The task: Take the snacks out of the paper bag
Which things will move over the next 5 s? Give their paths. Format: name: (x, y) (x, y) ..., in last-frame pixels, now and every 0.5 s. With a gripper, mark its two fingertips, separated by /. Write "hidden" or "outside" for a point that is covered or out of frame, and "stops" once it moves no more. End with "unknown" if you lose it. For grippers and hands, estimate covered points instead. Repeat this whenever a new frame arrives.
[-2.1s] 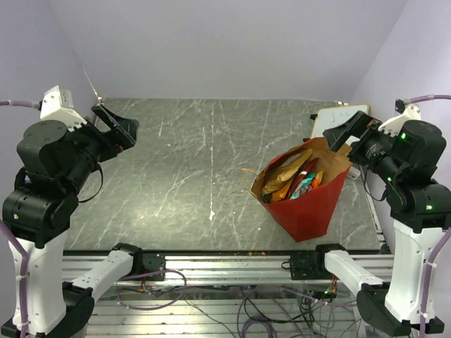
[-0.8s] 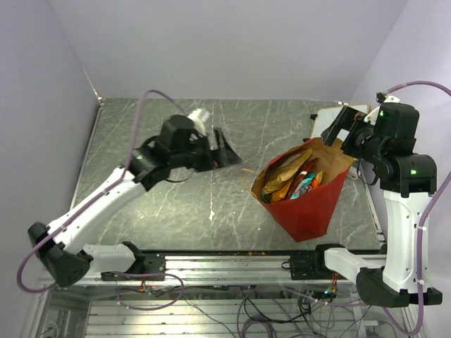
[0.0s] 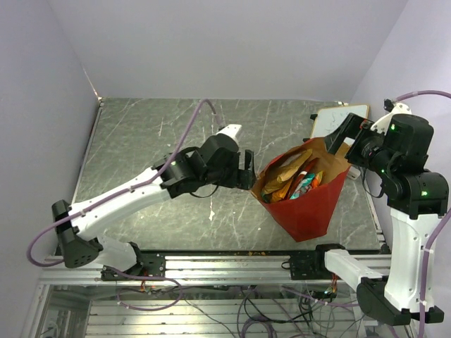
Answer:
red paper bag: (302, 187) (302, 187) (302, 187) (287, 185) (237, 181) (207, 180) (204, 180) (206, 180) (207, 180) (208, 180) (221, 177)
tan and teal chip bag: (286, 175) (286, 175) (286, 175) (278, 170) (235, 166) (206, 165) (204, 165) (206, 165) (207, 165) (208, 165) (218, 163)
red Doritos bag: (300, 180) (300, 180) (300, 180) (289, 175) (243, 171) (215, 170) (212, 170) (214, 170) (215, 170) (216, 170) (227, 168)
orange Honey Dijon chip bag: (283, 189) (283, 189) (283, 189) (272, 181) (224, 178) (194, 178) (191, 178) (193, 178) (194, 178) (195, 178) (207, 177)
teal snack packet: (303, 187) (303, 187) (303, 187) (290, 183) (240, 180) (209, 179) (206, 180) (207, 180) (209, 180) (209, 180) (222, 178)
small orange snack packet: (316, 183) (316, 183) (316, 183) (306, 182) (259, 178) (230, 177) (227, 178) (228, 178) (230, 178) (230, 178) (242, 176)
robot's left gripper: (233, 176)/(256, 180) (237, 182)/(251, 183) (246, 175)/(248, 175) (224, 155)/(224, 155) (169, 151)/(169, 151) (150, 154)/(150, 154) (159, 156)/(159, 156) (168, 155)/(168, 155) (171, 157)/(171, 157) (173, 158)/(173, 158) (178, 155)/(178, 155)
robot's right gripper: (326, 138)/(354, 148) (326, 139)/(354, 149) (326, 139)/(354, 149) (321, 138)/(349, 148) (305, 135)/(329, 145) (274, 147)/(289, 161) (253, 154)/(263, 169) (244, 146)/(251, 159) (236, 144)/(248, 155) (233, 143)/(244, 151) (250, 139)/(250, 139)

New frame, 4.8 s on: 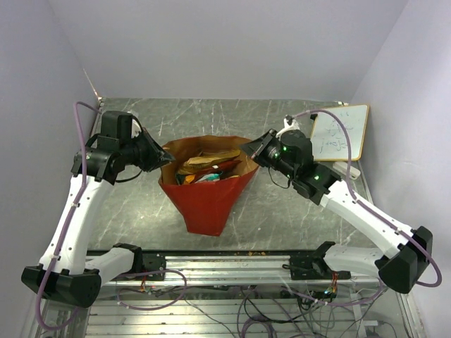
red paper bag: (208, 180) (250, 170) (271, 174) stops
tan and teal chip bag: (208, 165) (242, 159) (259, 162) (259, 163) (258, 163) (258, 163) (259, 164) stops
red Doritos bag: (216, 170) (252, 163) (264, 172) (264, 173) (264, 172) (264, 172) (264, 172) (265, 171) (267, 169) (268, 167) (271, 165)
orange Honey Dijon chip bag: (195, 178) (235, 175) (256, 182) (258, 183) (256, 182) (256, 182) hidden hidden hidden hidden hidden
teal snack packet: (209, 180) (250, 174) (270, 179) (271, 180) (270, 180) (270, 180) (269, 180) (268, 179) (268, 177) stops
small orange snack packet: (230, 178) (268, 171) (285, 171) stops
robot's left gripper: (174, 158)/(174, 158) (196, 150)/(196, 150) (245, 175)/(245, 175) (212, 182)/(227, 176) (234, 164)/(248, 166) (244, 183)/(251, 187) (246, 182)/(253, 186) (243, 173)/(254, 179) (247, 169)/(255, 173) (244, 168)/(254, 172) (247, 162)/(258, 168)
robot's right gripper: (241, 145)/(241, 146) (289, 126)/(290, 126) (293, 121)/(293, 121) (275, 135)/(275, 135) (278, 134)/(279, 134) (279, 136)/(280, 136) (282, 134)/(283, 134) stops

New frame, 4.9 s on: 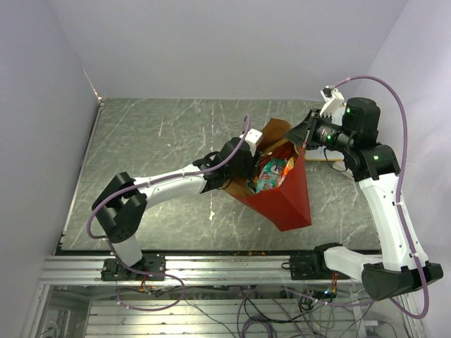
red paper bag: (270, 177) (269, 177) (268, 182) (255, 178) (251, 177) (252, 177) stops
tan and teal chip bag: (262, 163) (262, 162) (258, 169) (247, 169) (250, 142) (230, 107) (195, 87) (179, 87) (170, 105) (161, 122) (149, 142)
red Doritos bag: (271, 165) (271, 165) (267, 175) (259, 178) (246, 179) stops
orange Honey Dijon chip bag: hidden (256, 180) (259, 189) hidden (233, 178) stops
teal snack packet: (271, 175) (270, 175) (272, 186) (257, 187) (253, 185) (255, 181) stops
small orange snack packet: (287, 172) (286, 171) (283, 177) (270, 173) stops
robot's left gripper: (247, 163)/(258, 169) (252, 164)/(252, 164) (261, 173)/(261, 173) (257, 158)/(257, 158) (261, 117)/(261, 117) (220, 55)/(220, 55) (174, 34)/(174, 34) (159, 40)/(159, 40) (166, 68)/(166, 68) (135, 103)/(135, 103) (110, 167)/(119, 155)

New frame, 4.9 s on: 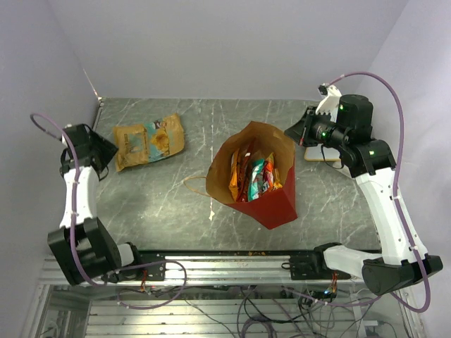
red Doritos bag: (245, 176) (245, 176) (245, 176) (245, 176) (245, 176) (245, 176) (244, 173) (239, 142) (213, 102) (166, 84) (164, 110)
robot's left gripper: (109, 161)/(118, 149) (163, 150)/(173, 141) (236, 137)/(250, 137) (249, 159)/(267, 163) (243, 155)/(259, 160) (248, 159)/(256, 162) (252, 158)/(252, 158) (252, 120)/(252, 120) (208, 61)/(208, 61) (159, 64)/(159, 64) (163, 91)/(163, 91)
robot's right gripper: (285, 132)/(286, 132) (284, 134)/(284, 134) (284, 134)/(285, 134) (285, 134)/(285, 134) (285, 135)/(286, 135) (286, 135)/(287, 135) (287, 135)/(287, 135) (296, 135)/(296, 135) (305, 135)/(305, 135) stops

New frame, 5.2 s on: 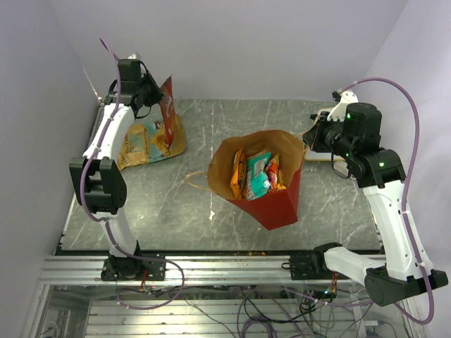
red Doritos bag: (167, 115) (154, 133) (152, 140) stops
robot's left gripper: (166, 96)/(166, 96) (142, 125)/(142, 125) (133, 146)/(133, 146) (124, 152)/(129, 147) (121, 148)/(133, 137) (201, 143)/(215, 140) (253, 176)/(263, 179) (242, 178)/(255, 181) (234, 173)/(246, 175) (231, 177)/(240, 179) (239, 178)/(239, 178)
robot's right gripper: (305, 135)/(306, 135) (305, 135)/(305, 135) (304, 135)/(305, 135) (303, 135)/(304, 135) (299, 136)/(300, 136) (284, 141)/(285, 141) (286, 139)/(287, 139) (288, 138)/(289, 138) (289, 139)/(290, 139) stops

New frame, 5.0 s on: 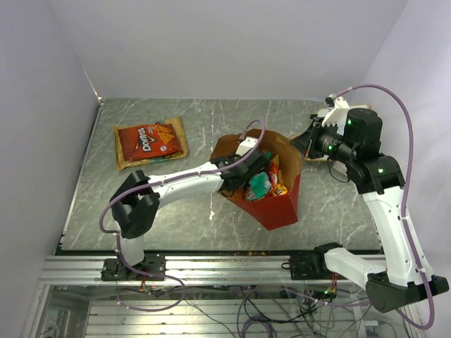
orange Honey Dijon chip bag: (240, 176) (247, 165) (249, 139) (217, 110) (178, 96) (165, 109) (162, 116) (156, 132) (152, 137) (149, 138) (148, 139)
robot's left gripper: (240, 177)/(240, 177) (249, 159)/(249, 159) (254, 129)/(254, 129) (210, 83)/(210, 83) (163, 67)/(163, 67) (150, 84)/(150, 84) (145, 91)/(145, 91) (135, 123)/(135, 123) (127, 134)/(127, 134) (123, 155)/(126, 153) (112, 159)/(122, 153)

